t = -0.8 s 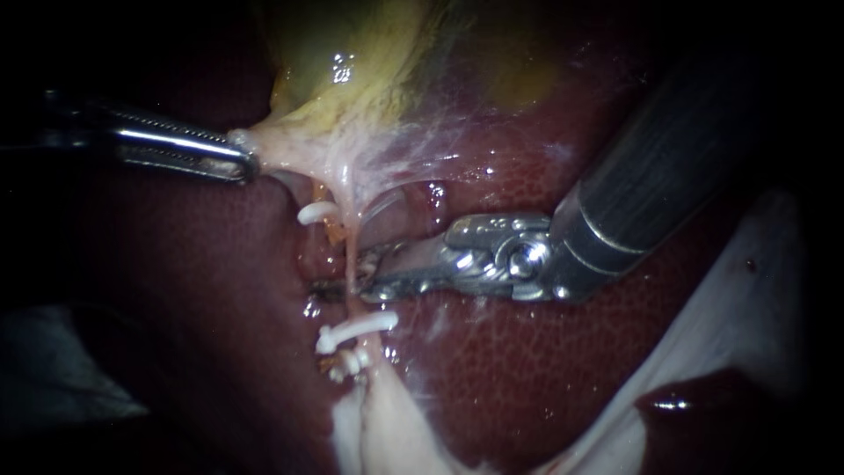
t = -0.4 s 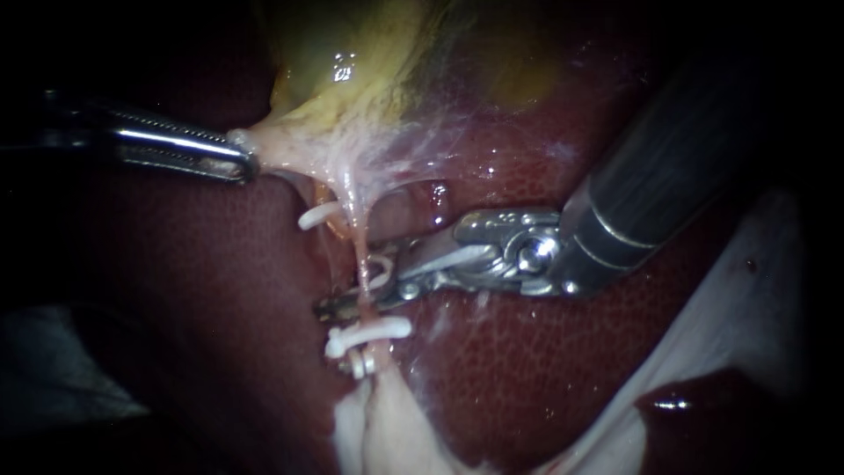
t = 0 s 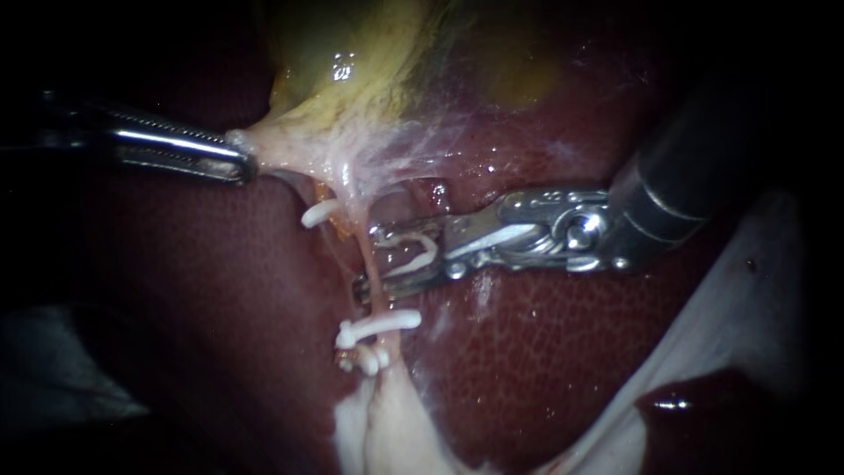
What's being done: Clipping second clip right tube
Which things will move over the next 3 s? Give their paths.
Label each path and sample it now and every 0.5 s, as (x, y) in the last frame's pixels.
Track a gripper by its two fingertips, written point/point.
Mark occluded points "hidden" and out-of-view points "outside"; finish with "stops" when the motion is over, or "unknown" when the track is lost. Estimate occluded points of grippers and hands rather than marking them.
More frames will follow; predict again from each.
white surgical clip: (405, 256) (438, 265) (421, 281) (392, 302) (363, 322) (352, 327) (352, 327)
closed white surgical clip: (378, 326) (374, 321) (367, 327) (364, 335) (361, 343) (362, 352) (366, 352)
right gripper: (372, 234)/(356, 292) (397, 248)/(394, 309) (378, 269)/(374, 329) (347, 290)/(349, 346) (315, 310)/(323, 364) (301, 328)/(308, 361) (301, 334)/(307, 356)

